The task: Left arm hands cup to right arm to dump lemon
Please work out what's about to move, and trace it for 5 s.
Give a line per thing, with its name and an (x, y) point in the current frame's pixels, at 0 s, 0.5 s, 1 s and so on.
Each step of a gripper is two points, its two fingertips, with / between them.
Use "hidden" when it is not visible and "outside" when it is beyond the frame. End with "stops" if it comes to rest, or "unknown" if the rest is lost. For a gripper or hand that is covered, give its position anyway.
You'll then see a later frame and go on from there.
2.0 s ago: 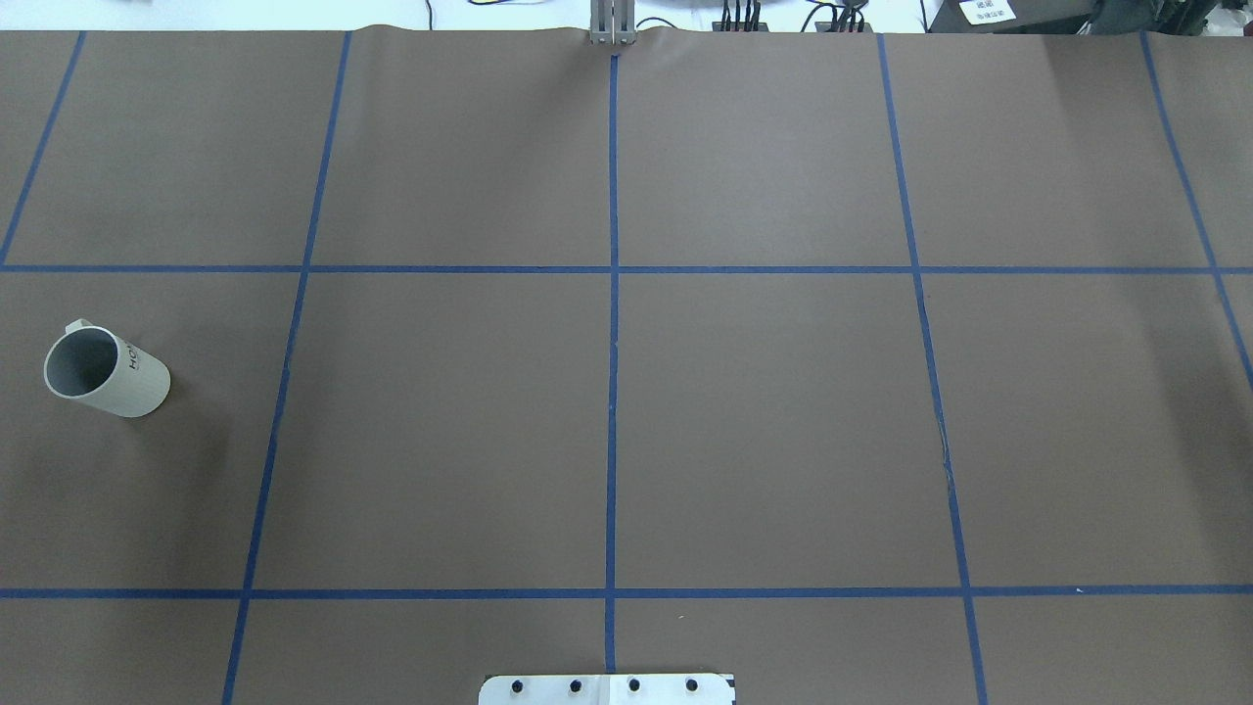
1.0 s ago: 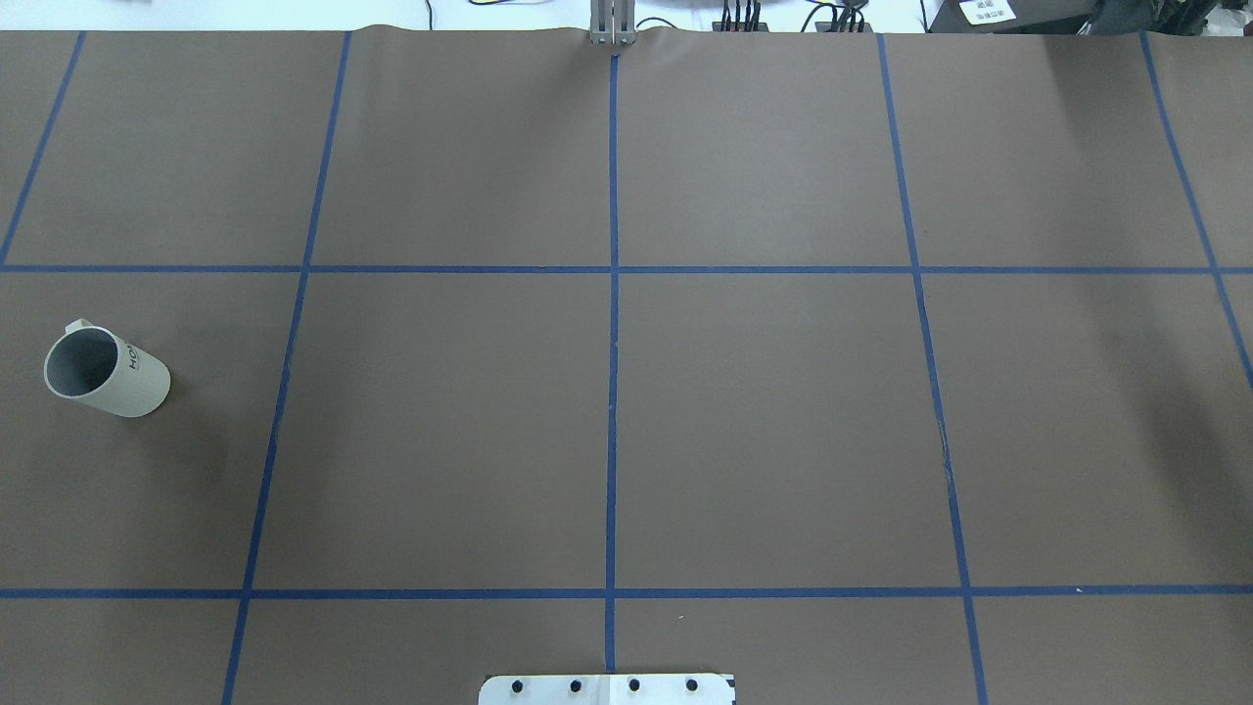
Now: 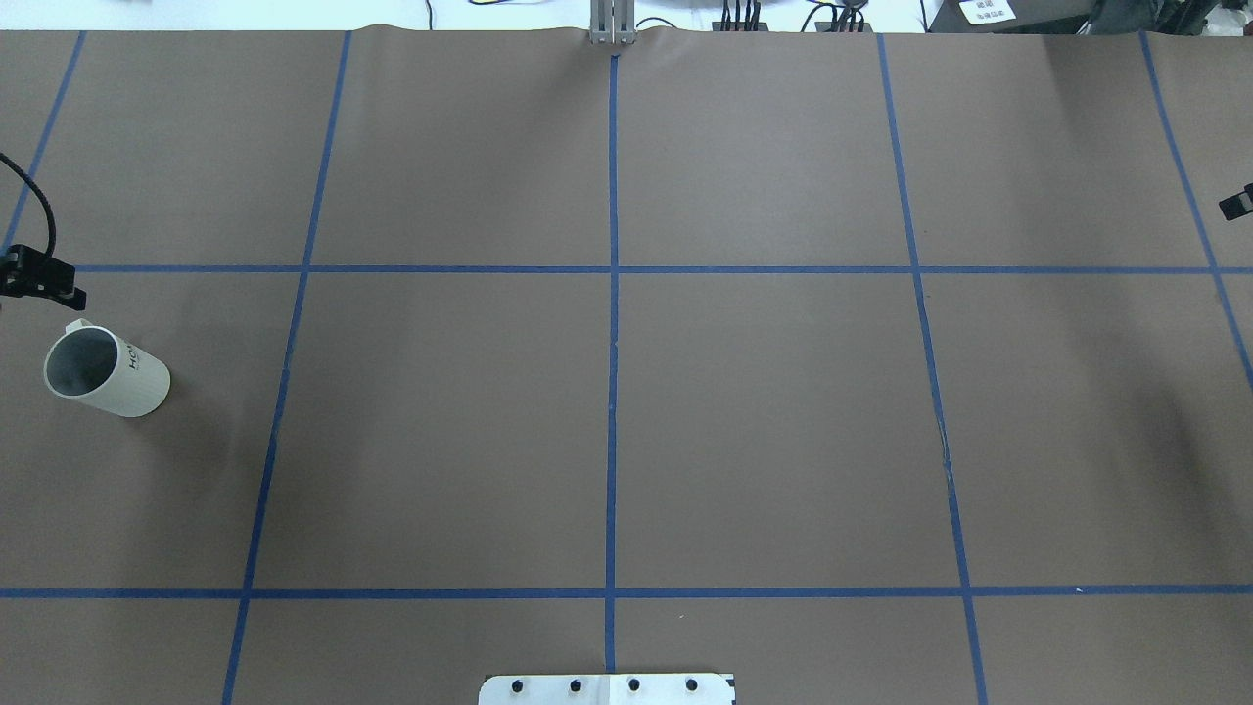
white mug: (106, 370) (106, 370) (108, 368) (148, 317) (189, 267) (250, 205) (364, 126) (440, 129) (492, 132) (535, 148) (566, 172)
robot's left gripper: outside/(79, 299) (3, 350)/(82, 342) (23, 366)/(96, 361) (70, 365)/(73, 365) (91, 324)/(94, 324) (207, 195)/(210, 194) (323, 135)/(326, 133) (397, 145)/(399, 143) (443, 142)/(445, 140) (490, 156)/(493, 154) (514, 177)/(517, 175)
robot's right gripper: (1225, 214)/outside (1216, 212)/outside (1214, 211)/outside (1211, 206)/outside (1174, 176)/(1235, 155) (1007, 127)/(1070, 94) (839, 112)/(905, 67) (701, 173)/(765, 124) (634, 229)/(696, 175) (600, 257)/(664, 202) (592, 262)/(656, 207)

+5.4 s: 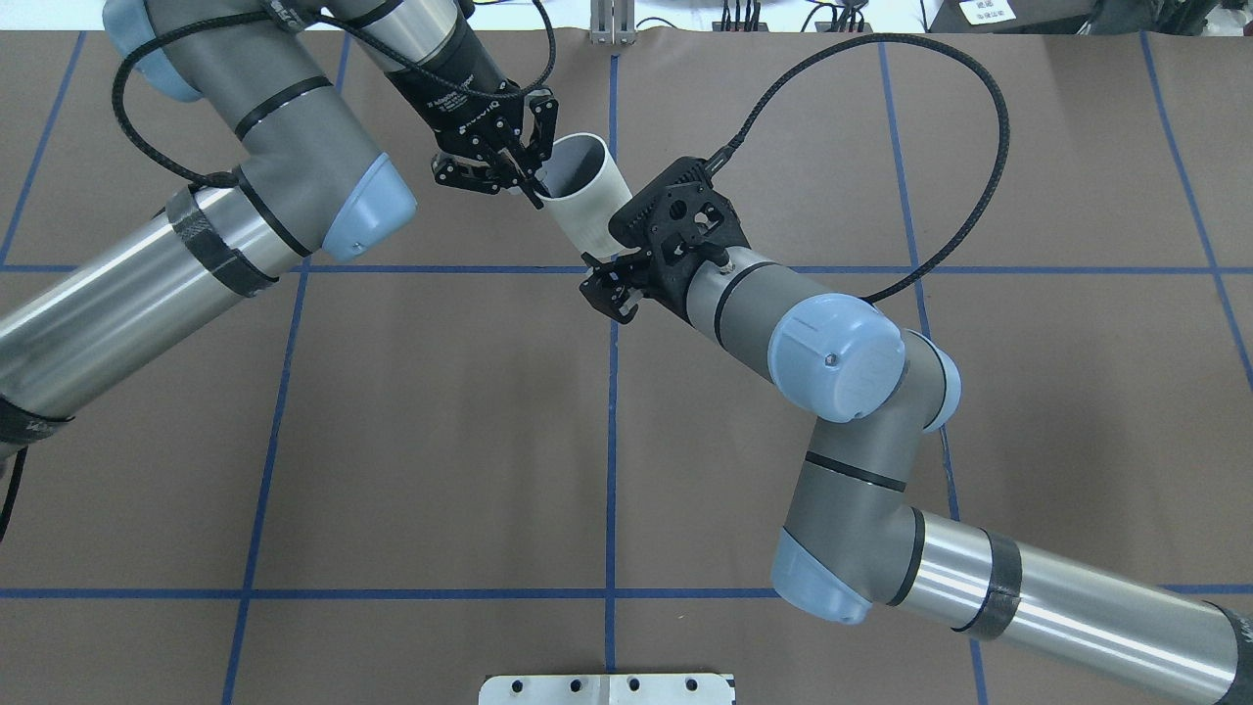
white mug: (589, 196) (600, 208) (605, 208) (612, 211) (625, 202) (662, 182) (766, 150) (1001, 132) (1196, 168) hidden hidden
robot's left gripper: (541, 201)/(544, 199) (555, 220)/(558, 218) (562, 224)/(564, 222) (569, 233)/(572, 232) (564, 243)/(587, 230) (521, 232)/(599, 185) (484, 189)/(559, 141) (468, 170)/(541, 124) (449, 163)/(521, 122) (434, 168)/(506, 132) (424, 174)/(495, 140)
robot's right gripper: (590, 259)/(653, 204) (590, 259)/(653, 205) (592, 260)/(655, 206) (591, 259)/(652, 207) (587, 256)/(647, 207) (599, 247)/(660, 202) (723, 187)/(789, 166) (939, 170)/(1002, 159) (1180, 195)/(1234, 194) outside outside

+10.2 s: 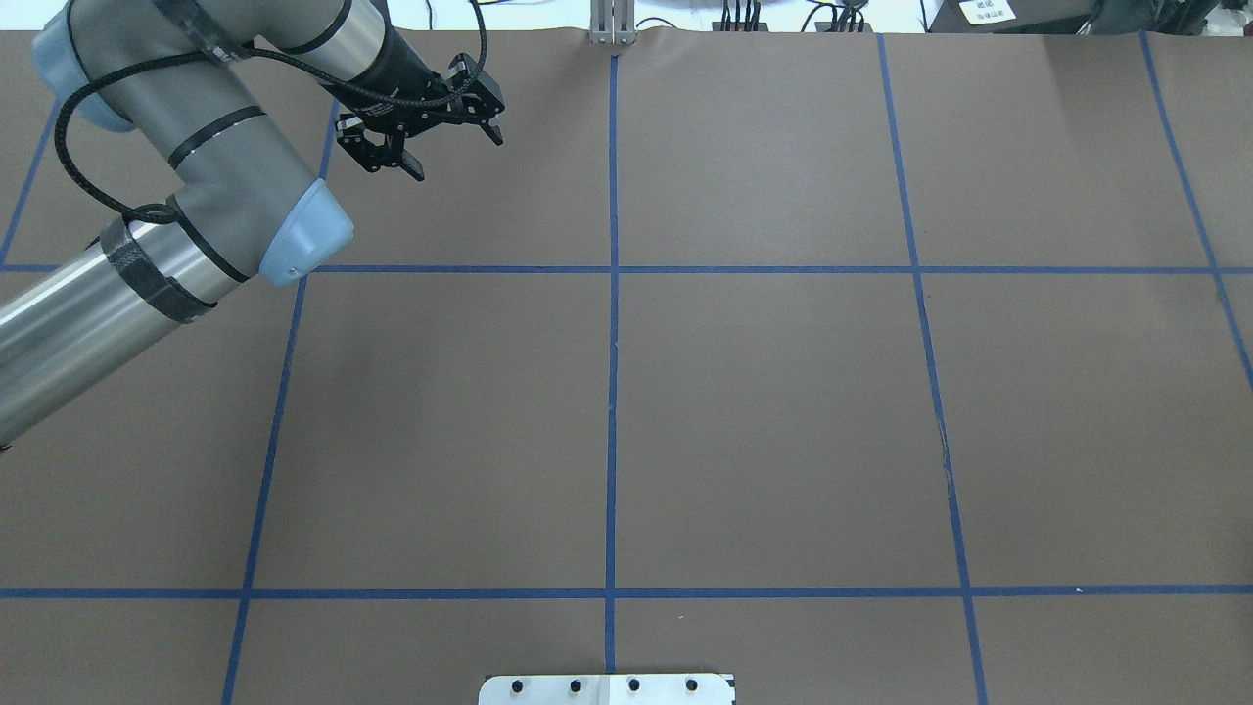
white mug: hidden hidden hidden (1094, 51) (868, 100) (732, 124) (664, 147) (651, 148) stops
robot's left gripper: (424, 173)/(495, 141) (421, 176)/(491, 145) (414, 172)/(484, 140) (402, 159)/(473, 129) (399, 156)/(469, 126) (402, 151)/(472, 120) (440, 129)/(511, 91) (513, 148)/(583, 101) (543, 166)/(612, 121) (568, 174)/(631, 135) (588, 188)/(634, 160)
robot's right gripper: outside outside outside (1053, 71)/(1112, 69) (822, 138)/(887, 121) (708, 166)/(776, 139) (651, 192)/(719, 162) (638, 194)/(706, 163) stops

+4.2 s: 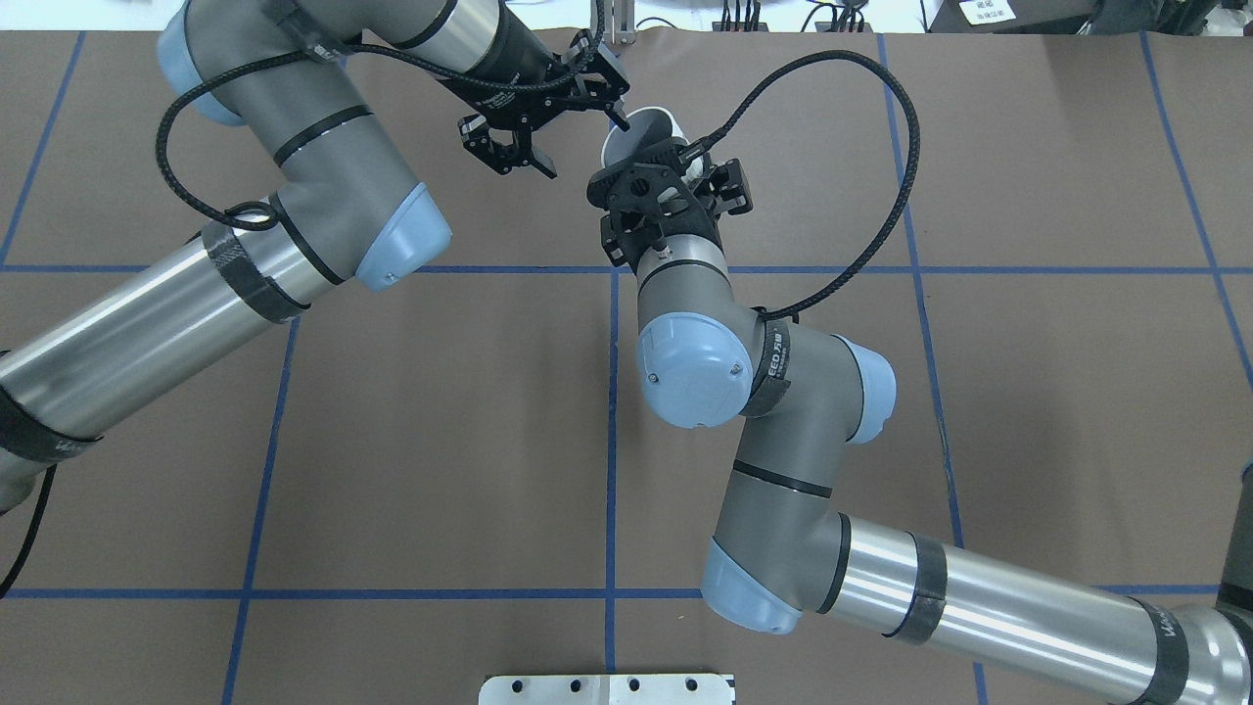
white mug: (648, 149) (648, 151) (648, 150) (648, 149) (635, 130) (600, 81) (565, 32) (465, 10) (352, 30) (207, 131) (151, 217)
robot's left gripper: (553, 169)/(621, 126) (575, 179)/(634, 143) (596, 190)/(631, 169) (603, 188)/(623, 176) (612, 177)/(615, 175) (605, 139)/(608, 137) (525, 45)/(528, 43) (419, 15)/(422, 13) (308, 31)/(311, 29) (169, 125)/(172, 124) (15, 239)/(19, 239)
robot's right gripper: (636, 195)/(704, 164) (637, 196)/(705, 166) (636, 197)/(704, 167) (635, 198)/(703, 167) (636, 205)/(710, 171) (635, 210)/(708, 176) (633, 208)/(707, 173) (649, 171)/(726, 137) (742, 104)/(817, 72) (934, 113)/(1008, 89) (1047, 184)/(1128, 155)

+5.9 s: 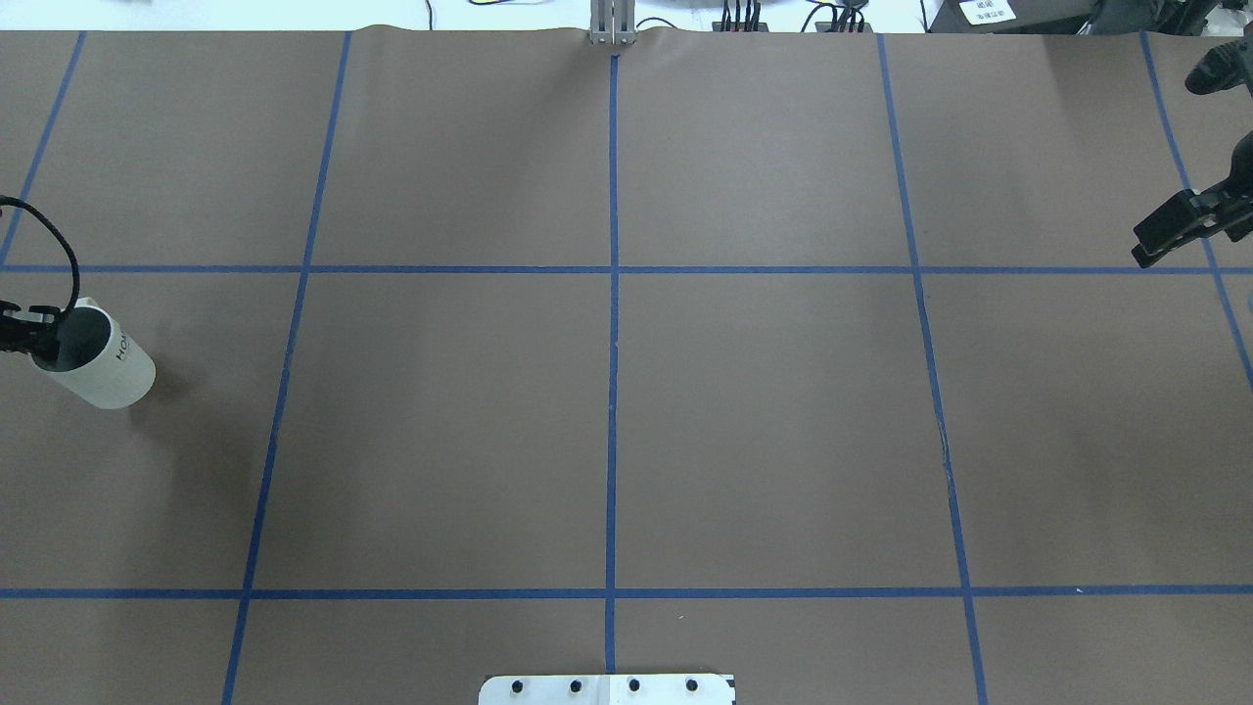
white mug: (96, 354) (99, 369) (102, 382) stops
robot's left gripper: (47, 349)/(50, 349) (53, 369)/(68, 369) (21, 349)/(95, 349) outside/(10, 251) outside outside outside outside stops
robot's right gripper: (1139, 262)/(1222, 237) (1132, 268)/(1213, 247) (1136, 261)/(1217, 240) (1185, 238)/outside outside outside outside outside outside outside outside

